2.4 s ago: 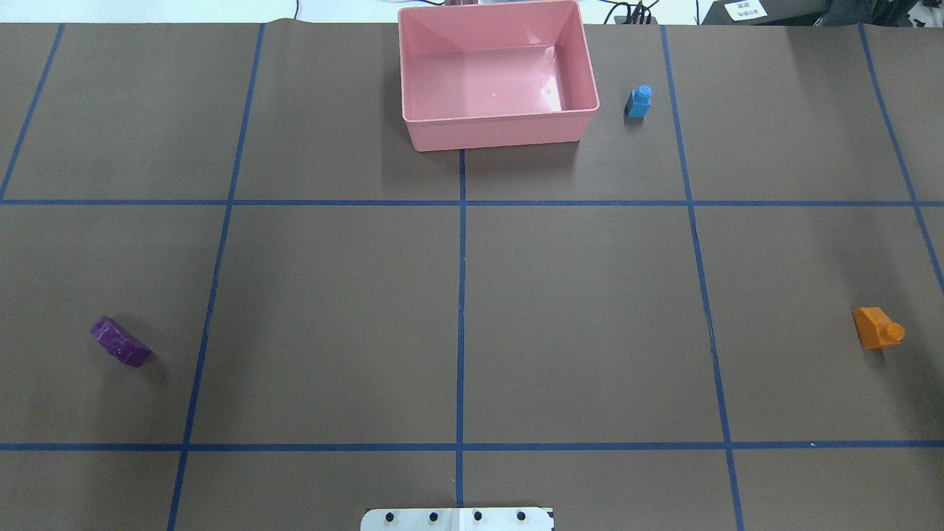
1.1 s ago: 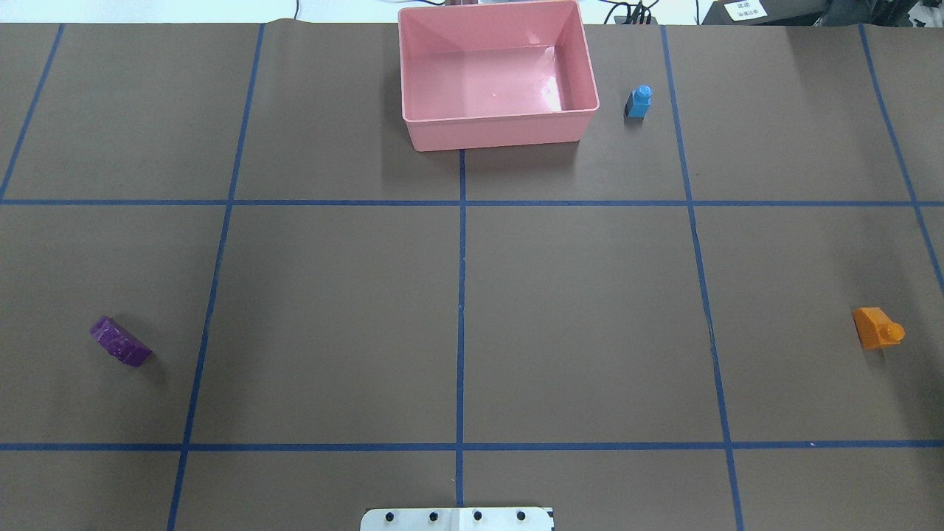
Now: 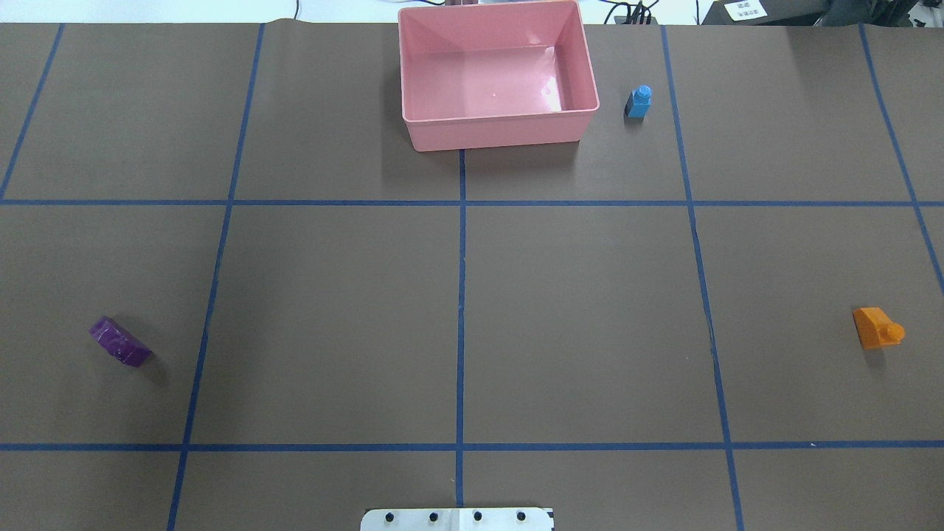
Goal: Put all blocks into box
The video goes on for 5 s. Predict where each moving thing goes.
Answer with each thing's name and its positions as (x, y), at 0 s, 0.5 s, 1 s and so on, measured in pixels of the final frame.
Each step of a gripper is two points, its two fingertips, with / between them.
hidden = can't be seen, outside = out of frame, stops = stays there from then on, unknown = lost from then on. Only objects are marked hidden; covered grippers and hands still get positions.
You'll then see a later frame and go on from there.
green block: hidden hidden hidden hidden hidden (859, 149) (696, 103) (603, 74) (544, 67) (528, 89) (520, 99)
robot's left gripper: outside outside outside outside outside outside/(31, 294) (43, 343)/(73, 388) (36, 412)/(56, 468) (51, 447)/(66, 507) (34, 501)/outside (19, 527)/outside
robot's right gripper: outside outside outside outside outside (852, 147)/(874, 152) (655, 93)/(676, 101) (559, 60)/(578, 71) (536, 60)/(553, 70) (518, 69)/(539, 81) (505, 58)/(550, 83)

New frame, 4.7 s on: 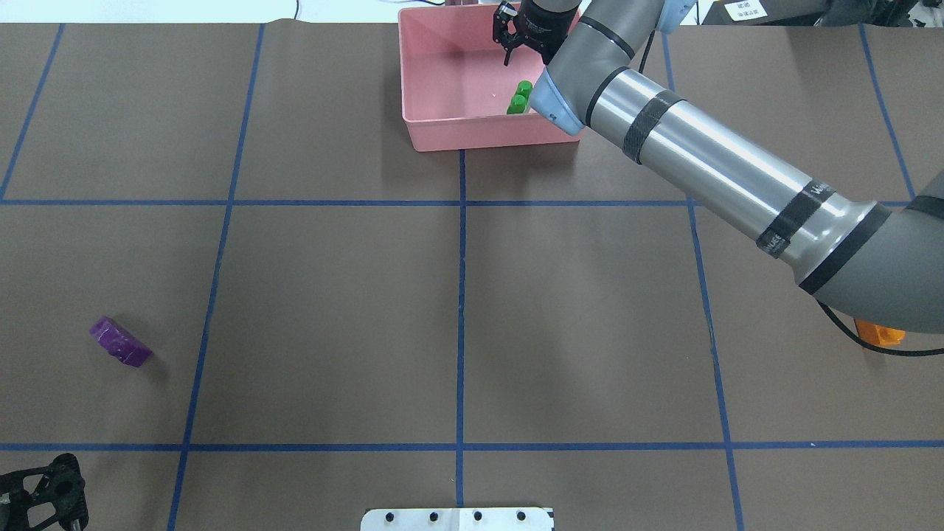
long blue block: hidden hidden hidden (77, 496) (196, 339) (291, 183) (341, 112) (383, 81) (424, 50) (470, 73) (485, 93)
robot's left gripper: (15, 518)/outside (27, 530)/outside outside (47, 509)/(55, 530) (203, 324)/(218, 338) (280, 147)/(301, 157) (373, 67)/(394, 68) (416, 20)/(436, 18) (424, 11)/(444, 9) (411, 7)/(463, 3) (339, 37)/(399, 46)
robot's right gripper: (511, 65)/(543, 83) (505, 56)/(550, 81) (503, 51)/(549, 77) (534, 25)/(581, 51) (636, 27)/(684, 53) (752, 89)/(800, 107) (829, 194)/(879, 200) (851, 265)/(903, 267) (849, 307)/(902, 305) (851, 317)/(899, 317) (861, 330)/(880, 330)

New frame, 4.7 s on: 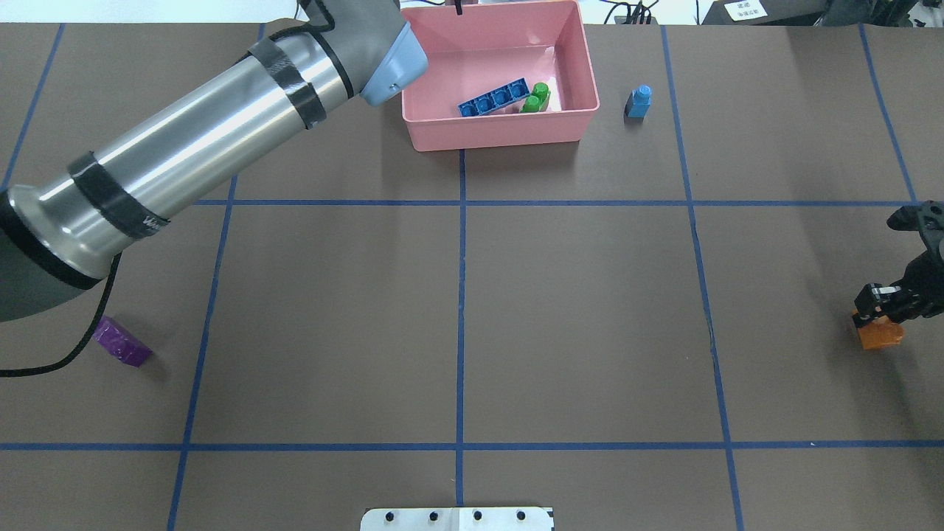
orange block: (878, 329) (859, 312) (767, 197) (661, 88) (578, 38) (540, 37) (512, 71) stops
robot's left gripper: (397, 12)/(454, 11) (255, 87)/(312, 110) (99, 196)/(140, 239) (27, 271)/(77, 305) (12, 324)/(79, 329) (20, 332)/(90, 316) (61, 322)/(116, 288) (79, 335)/(130, 296) (94, 352)/(142, 316) (91, 361)/(133, 330) (116, 351)/(135, 337)
robot's right gripper: (855, 323)/(887, 323) (856, 326)/(875, 327) (767, 205)/(787, 208) (642, 77)/(663, 83) (557, 26)/(576, 32) (527, 36)/(545, 41) (512, 31)/(555, 44) (521, 13)/(572, 29) (589, 21)/(638, 35) (627, 40)/(675, 52) (657, 44)/(705, 54)

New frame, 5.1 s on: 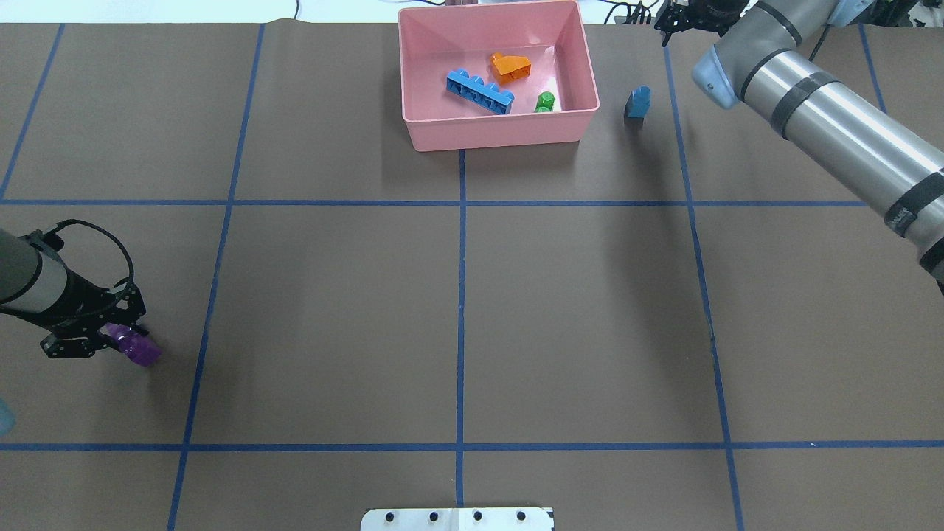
purple block: (131, 344) (198, 272) (260, 189) (312, 133) (363, 81) (413, 29) (430, 60) (438, 94) stops
small blue block: (639, 102) (639, 102) (639, 102) (637, 91) (636, 77) (634, 64) (596, 39) (560, 25) (551, 49) (542, 73) (535, 91)
robot's left gripper: (127, 347)/(145, 332) (194, 279)/(211, 264) (259, 192)/(277, 178) (312, 126)/(330, 113) (370, 51)/(387, 38) (406, 24)/(423, 12) (423, 43)/(447, 27) (391, 20)/outside (277, 9)/outside (94, 39)/(151, 36) outside
robot's right gripper: (665, 46)/(714, 55) (662, 64)/(710, 73) (625, 93)/(671, 100) (614, 109)/(657, 114) (623, 106)/(640, 107) (620, 75)/(638, 75) (588, 19)/(607, 21) (537, 36)/(556, 40) (491, 46)/(524, 54) (527, 48)/(579, 63) (743, 76)/(795, 89)

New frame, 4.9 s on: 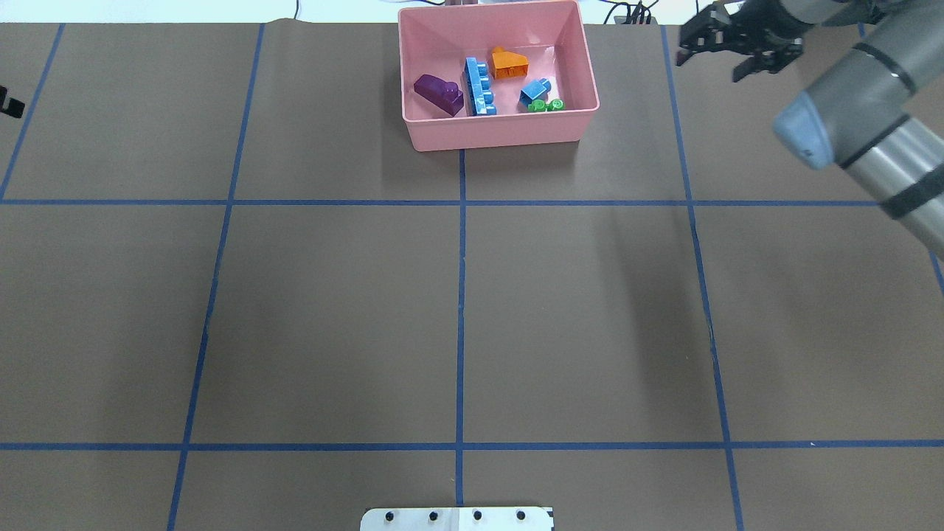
robot's left gripper: outside/(21, 111) outside outside outside outside outside outside stops
robot's right gripper: (680, 64)/(731, 78) (904, 149)/outside outside outside outside outside outside outside outside outside outside

